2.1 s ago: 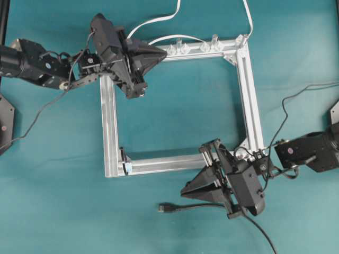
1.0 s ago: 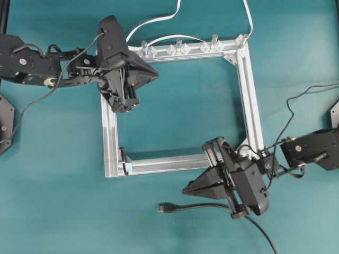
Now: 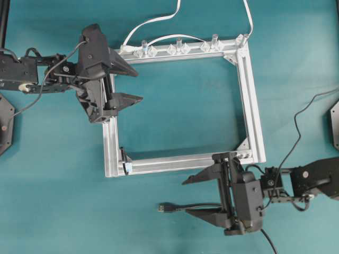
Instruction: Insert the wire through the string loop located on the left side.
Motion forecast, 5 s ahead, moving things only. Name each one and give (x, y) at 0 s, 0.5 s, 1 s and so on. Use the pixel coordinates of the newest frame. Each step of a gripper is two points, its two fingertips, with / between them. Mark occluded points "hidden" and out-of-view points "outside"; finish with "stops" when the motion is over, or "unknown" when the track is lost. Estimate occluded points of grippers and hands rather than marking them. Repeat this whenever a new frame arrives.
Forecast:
black USB cable: (222, 207) (222, 207) (222, 207) (222, 207) (222, 209) (220, 212) (219, 212) (228, 204) (233, 193) (234, 190) (236, 185)
robot's left gripper: (137, 70)/(143, 103) (131, 72)/(137, 105) (127, 73)/(133, 106) (126, 74)/(132, 106) (126, 74)/(132, 106) (126, 74)/(132, 107) (126, 74)/(132, 107) (126, 74)/(132, 107) (126, 74)/(132, 107) (126, 76)/(132, 108) (127, 78)/(132, 111)
robot's right gripper: (189, 217)/(185, 184) (182, 221)/(179, 189) (185, 219)/(182, 188) (182, 220)/(180, 190) (183, 214)/(182, 203) (185, 217)/(184, 212) (182, 215)/(181, 210) (183, 206)/(183, 201) (183, 194)/(182, 188) (184, 193)/(183, 187) (184, 183)/(183, 178)

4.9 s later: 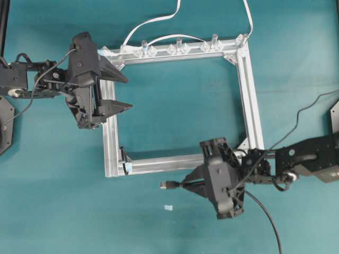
black USB cable: (235, 188) (238, 171) (237, 168) (237, 167) (237, 167) (236, 167) (235, 167) (227, 167) (216, 167) (204, 166) (194, 164)
robot's left gripper: (127, 77)/(132, 110) (127, 79)/(132, 112) (126, 80)/(131, 112) (126, 80)/(131, 113) (126, 81)/(131, 114) (125, 88)/(128, 121) (116, 107)/(116, 140) (113, 121)/(110, 155) (107, 136)/(102, 170) (94, 134)/(89, 168) (91, 134)/(85, 168)
robot's right gripper: (184, 188)/(183, 183) (183, 167)/(182, 162) (179, 163)/(179, 157) (179, 163)/(179, 157) (179, 163)/(178, 157) (179, 163)/(178, 157) (177, 163)/(176, 158) (166, 165)/(165, 159) (150, 165)/(150, 159) (136, 163)/(135, 158) (123, 162)/(123, 157)

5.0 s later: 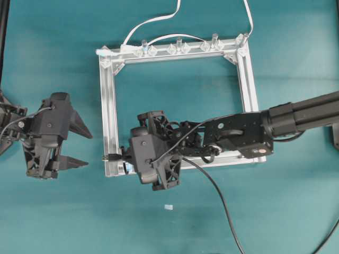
black USB cable: (194, 164) (192, 164) (192, 164) (192, 164) (192, 164) (192, 164) (192, 164) (192, 164) (192, 164) (192, 164) (198, 181)
robot's left gripper: (91, 134)/(86, 168) (87, 133)/(82, 167) (89, 133)/(83, 167) (105, 137)/(100, 171) (110, 139)/(106, 172) (117, 141)/(114, 174) (116, 154)/(116, 163) (116, 154)/(116, 163) (116, 154)/(116, 163) (115, 154)/(115, 163) (102, 152)/(102, 161)
robot's right gripper: (124, 162)/(123, 156) (121, 161)/(121, 156) (121, 161)/(121, 156) (121, 160)/(121, 155) (121, 160)/(120, 155) (121, 160)/(121, 155) (121, 159)/(120, 154) (121, 158)/(121, 156) (124, 175)/(121, 143) (125, 177)/(121, 141) (131, 176)/(126, 140)

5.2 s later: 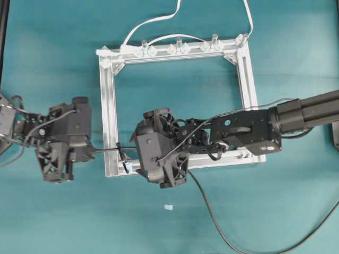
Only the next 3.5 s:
black USB cable: (202, 192) (196, 207) (195, 211) stops
robot's left gripper: (93, 150)/(92, 159) (73, 150)/(72, 160) (72, 153)/(72, 163) (71, 145)/(69, 178) (73, 142)/(71, 175) (76, 125)/(70, 160) (73, 103)/(69, 139) (65, 97)/(61, 134)
robot's right gripper: (134, 175)/(129, 140) (134, 175)/(130, 140) (134, 175)/(130, 140) (134, 175)/(130, 140) (132, 173)/(128, 136) (142, 148)/(141, 108) (158, 134)/(162, 95) (160, 133)/(165, 93)

